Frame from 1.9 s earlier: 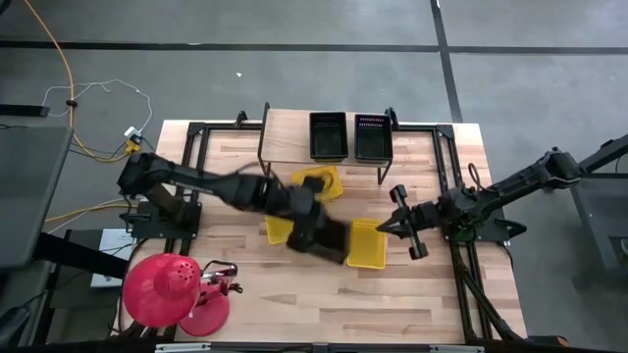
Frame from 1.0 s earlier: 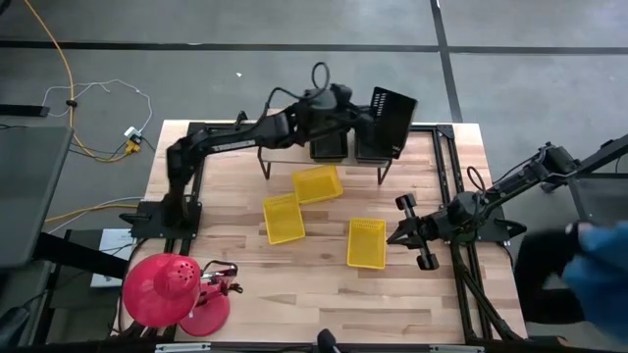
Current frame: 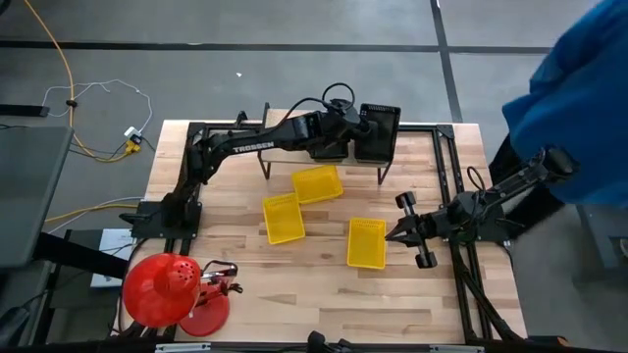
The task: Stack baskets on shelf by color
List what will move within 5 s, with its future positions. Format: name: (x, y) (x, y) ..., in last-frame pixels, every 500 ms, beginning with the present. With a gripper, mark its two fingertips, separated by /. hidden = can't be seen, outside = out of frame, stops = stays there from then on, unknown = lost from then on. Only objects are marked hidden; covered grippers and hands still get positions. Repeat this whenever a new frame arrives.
robot's left gripper: (361, 123)/(361, 123) (359, 124)/(362, 125) (358, 116)/(368, 119) (353, 123)/(361, 134) (350, 158)/(355, 172) (309, 187)/(310, 201) (279, 211)/(277, 225) stops
robot's right gripper: (386, 239)/(386, 239) (386, 239)/(386, 239) (386, 239)/(386, 239) (386, 239)/(386, 239) (383, 235)/(383, 235) (381, 233)/(381, 233) (372, 222)/(372, 222) (338, 216)/(339, 214) (320, 221)/(322, 208) (318, 207)/(319, 196) (321, 205)/(323, 193)

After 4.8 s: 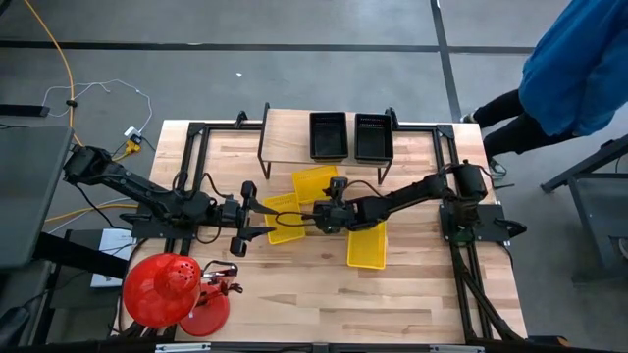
yellow plastic basket: (284, 218) (284, 218) (284, 218) (284, 218) (284, 218) (284, 218) (282, 220) (279, 222) (283, 202) (285, 174) (285, 148)
robot's left gripper: (278, 214)/(276, 228) (278, 214)/(276, 228) (281, 225)/(279, 238) (288, 236)/(288, 248) (291, 235)/(292, 247) (284, 232)/(286, 243) (282, 234)/(283, 245) (280, 243)/(280, 244) (278, 242)/(278, 242) (282, 199)/(282, 199) (285, 173)/(285, 173)
robot's right gripper: (321, 203)/(323, 192) (318, 210)/(319, 199) (331, 220)/(332, 208) (361, 219)/(365, 207) (364, 213)/(371, 201) (362, 214)/(369, 202) (361, 214)/(368, 203) (360, 215)/(367, 203) stops

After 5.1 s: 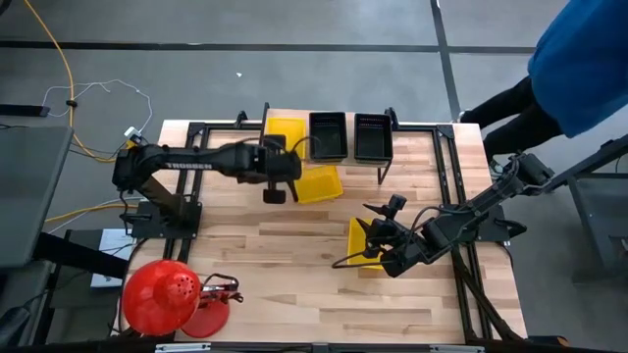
yellow plastic basket: (317, 183) (317, 183) (317, 183) (317, 183) (317, 183) (317, 183) (317, 183) (317, 183) (317, 183) (315, 187) (317, 223)
robot's left gripper: (286, 168)/(286, 168) (286, 157)/(286, 157) (287, 158)/(287, 158) (287, 156)/(286, 161) (284, 145)/(285, 155) (296, 157)/(297, 168) (300, 204)/(298, 214) (299, 195)/(295, 202) (299, 189)/(294, 195) (297, 193)/(297, 193) (298, 240)/(298, 240)

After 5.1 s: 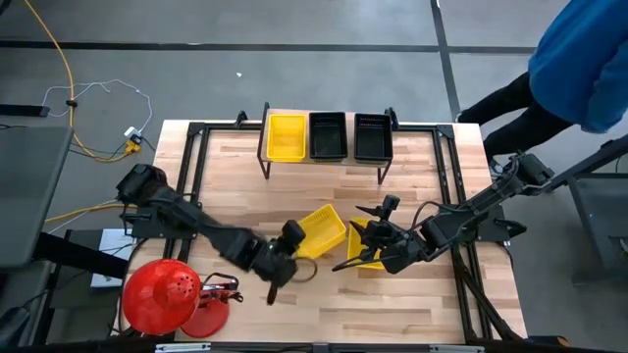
yellow plastic basket: (318, 232) (316, 149) (298, 129) (291, 123) (289, 126) (287, 129) (287, 132) stops
robot's left gripper: (299, 246)/(299, 246) (298, 173)/(298, 173) (282, 139)/(282, 139) (285, 147)/(285, 147) (283, 150)/(283, 150) (282, 152)/(282, 152) (282, 150)/(282, 153) (282, 143)/(281, 151) (283, 143)/(283, 151) (298, 150)/(298, 151) (302, 206)/(302, 206)

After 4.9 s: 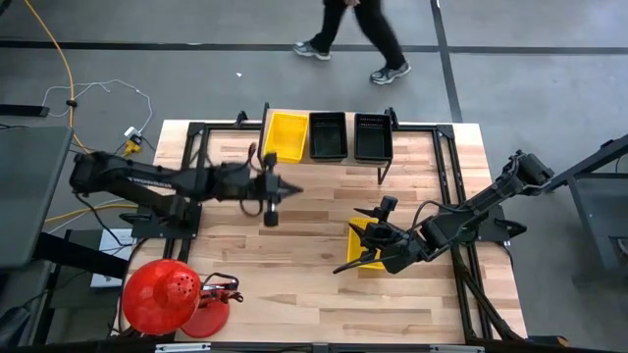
yellow plastic basket: (367, 243) (367, 243) (367, 243) (367, 243) (367, 243) (367, 243) (356, 244) (302, 246) (286, 135) (275, 122) (284, 122)
robot's left gripper: (303, 191)/(303, 191) (290, 232)/(290, 232) (265, 216)/(265, 216) (254, 214)/(254, 214) stops
robot's right gripper: (349, 223)/(354, 210) (345, 229)/(349, 216) (349, 257)/(350, 241) (366, 282)/(367, 268) (364, 275)/(365, 262) (362, 272)/(363, 260) (362, 270)/(362, 270) (315, 274)/(315, 274) (289, 169)/(289, 169) (274, 148)/(274, 148) (281, 143)/(281, 143)

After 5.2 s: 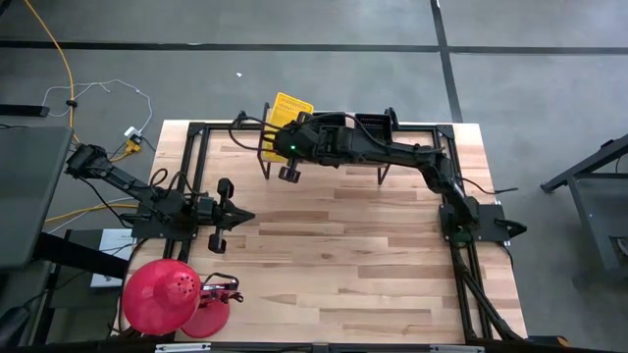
yellow plastic basket: (287, 122) (286, 127) (288, 129) (289, 131) stops
robot's right gripper: (284, 145)/(284, 145) (284, 150)/(284, 150) (287, 151)/(287, 151) (287, 152)/(287, 151) (287, 151)/(291, 139) (309, 150)/(311, 145) (329, 145)/(329, 145) (348, 144)/(348, 144) (372, 139)/(372, 139) (319, 122)/(319, 122) (309, 121)/(309, 121)

